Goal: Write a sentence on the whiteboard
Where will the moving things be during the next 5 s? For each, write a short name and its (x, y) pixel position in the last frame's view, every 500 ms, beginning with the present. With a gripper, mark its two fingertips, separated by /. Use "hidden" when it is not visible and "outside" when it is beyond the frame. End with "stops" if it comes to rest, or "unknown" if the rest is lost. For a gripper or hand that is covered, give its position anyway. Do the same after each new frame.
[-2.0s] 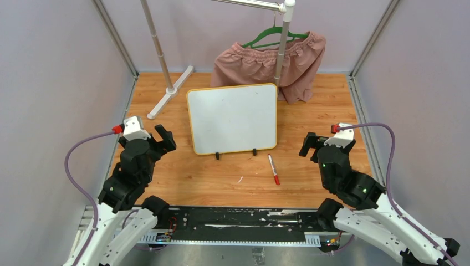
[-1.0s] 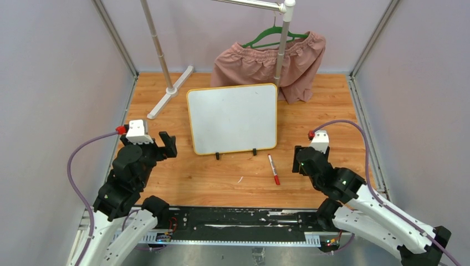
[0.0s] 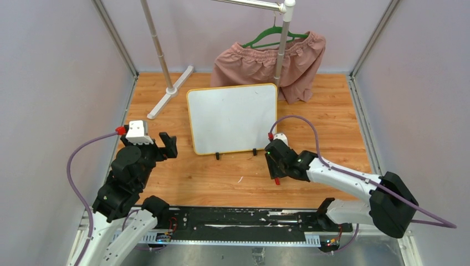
white marker with red end: (273, 168) (273, 167) (272, 159) (268, 147) (252, 126) (231, 119) (222, 118) (218, 118) (217, 120) (221, 127) (228, 131)
red marker cap: (277, 180) (277, 180) (276, 174) (270, 164) (249, 147) (227, 141) (218, 139) (214, 139) (214, 142) (216, 146) (219, 149)
robot's left gripper: (150, 137)/(174, 135) (151, 137)/(175, 135) (150, 137)/(175, 135) (164, 133)/(185, 134) (205, 135)/(212, 141) (214, 133)/(217, 141) (215, 133)/(217, 141) (215, 135)/(216, 139) (216, 138)/(217, 138) (218, 144)/(218, 145) (222, 148)/(222, 149)
robot's right gripper: (272, 172)/(283, 169) (273, 169)/(278, 168) (272, 167)/(272, 167) (269, 149)/(269, 149) (250, 128)/(250, 128) (229, 120)/(229, 120) (219, 121)/(219, 121) (216, 121)/(216, 121) (216, 124)/(217, 123) (241, 139)/(251, 130) (223, 146)/(233, 139)

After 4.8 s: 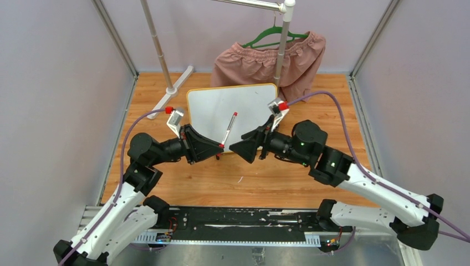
white marker with red end: (228, 131) (226, 132) (227, 130) (240, 123) (255, 124) (272, 136) (289, 148) (283, 149) (265, 144) (243, 134) (238, 130)
red marker cap: (220, 149) (218, 150) (218, 150) (219, 155) (219, 158) hidden hidden (214, 179) stops
robot's left gripper: (223, 148)/(223, 148) (221, 149)/(221, 149) (221, 148)/(221, 149) (221, 154)/(221, 154) (221, 154)/(221, 155) (219, 171)/(220, 171) (214, 175)/(218, 176) (206, 167)/(221, 170) (205, 139)/(214, 147) (227, 139)/(231, 153) (230, 140)/(232, 148)
robot's right gripper: (230, 146)/(241, 137) (218, 138)/(225, 132) (219, 132)/(219, 132) (227, 129)/(227, 129) (256, 123)/(257, 122) (288, 144)/(288, 144) (287, 148)/(287, 148) (284, 150)/(285, 149) (256, 140)/(257, 140) (236, 131)/(236, 131) (231, 127)/(231, 127)

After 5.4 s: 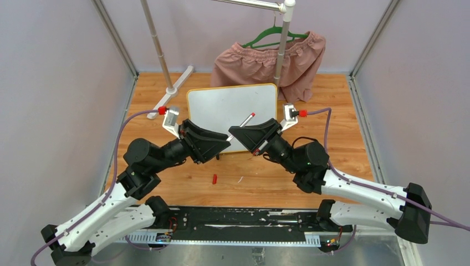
white marker with red end: (237, 131) (236, 131) (238, 137) (247, 157) (251, 167) (253, 167) (255, 166) (256, 165) (256, 165) (279, 160) (299, 156)
robot's left gripper: (228, 136)/(230, 141) (231, 138)/(232, 139) (225, 140)/(225, 141) (240, 163)/(240, 163) (239, 170)/(239, 171) (240, 169)/(240, 170) (240, 168)/(240, 169) (240, 168)/(240, 168) (240, 158)/(239, 175) (193, 128)/(209, 144) (168, 133)/(192, 134)
robot's right gripper: (230, 128)/(230, 128) (229, 129)/(229, 129) (246, 143)/(251, 134) (275, 174)/(280, 160) (261, 178)/(268, 165) (246, 170)/(250, 163) (242, 167)/(245, 161) (243, 165)/(244, 163) (244, 165)/(245, 163) (278, 157)/(279, 156) (296, 153)/(297, 152)

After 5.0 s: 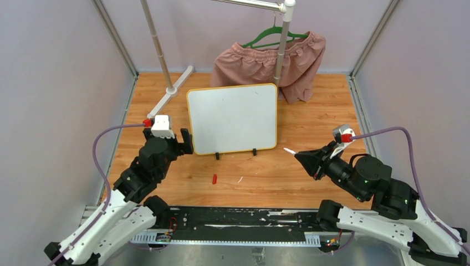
white marker with red end: (300, 156) (299, 155) (295, 155) (291, 156) (290, 157) (290, 157) (291, 157) (293, 157) (291, 158) (289, 159) (286, 159)
yellow-framed whiteboard: (233, 119) (233, 119) (234, 119) (236, 119) (238, 119) (243, 119) (249, 127) (250, 132) (250, 133) (247, 132) (241, 130)
robot's left gripper: (166, 133)/(190, 133) (166, 129)/(182, 121) (183, 118)/(193, 112) (197, 115)/(203, 113) (211, 118)/(213, 118) (218, 120)/(218, 120) (226, 128)/(227, 128) (228, 135)/(228, 136) (221, 141)/(226, 144) (218, 143)/(219, 144) (212, 143)/(213, 144)
robot's right gripper: (296, 153)/(298, 152) (294, 152)/(296, 151) (289, 152)/(291, 151) (285, 151)/(287, 150) (285, 154)/(287, 153) (285, 154)/(287, 153) (287, 154)/(288, 153) (288, 154)/(290, 153) (286, 156)/(287, 155) (283, 157)/(285, 156) (281, 157)/(283, 156)

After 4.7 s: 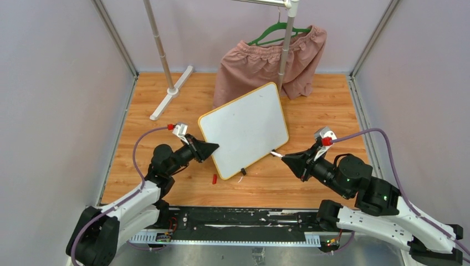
white marker with red end: (287, 159) (285, 159) (284, 159) (283, 159) (283, 159) (282, 159) (273, 157) (263, 149) (243, 144) (228, 141) (221, 145)
robot's left gripper: (217, 143)/(218, 143) (208, 144)/(215, 146) (202, 144)/(210, 145) (199, 143)/(204, 143) (194, 135)/(200, 134) (178, 134)/(195, 131) (174, 134)/(193, 130) (178, 128)/(193, 123) (187, 126)/(198, 124) (193, 132)/(198, 130) (195, 130)/(196, 129)
robot's right gripper: (283, 156)/(284, 155) (280, 157)/(282, 156) (279, 157)/(281, 156) (278, 157)/(279, 156) (279, 157)/(280, 156) (279, 157)/(280, 156) (269, 154)/(271, 152) (260, 145)/(262, 144) (237, 137)/(239, 136) (220, 136)/(221, 135) (213, 135)/(215, 133)

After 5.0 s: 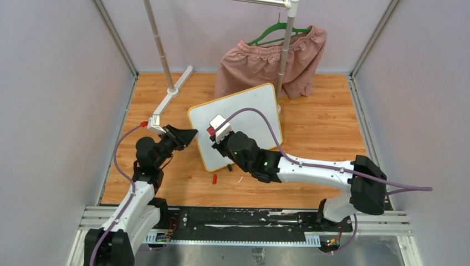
white marker with red end: (221, 145) (216, 145) (212, 145) (209, 144) (208, 144) (206, 143) (205, 144) (206, 147) (211, 150) stops
robot's right gripper: (213, 135)/(215, 133) (210, 135)/(212, 133) (209, 135)/(211, 133) (208, 135)/(209, 133) (208, 134)/(209, 133) (206, 133)/(207, 131) (204, 135)/(206, 133) (206, 138)/(207, 137) (213, 140)/(214, 139) (212, 144)/(213, 142) (206, 145)/(208, 143)

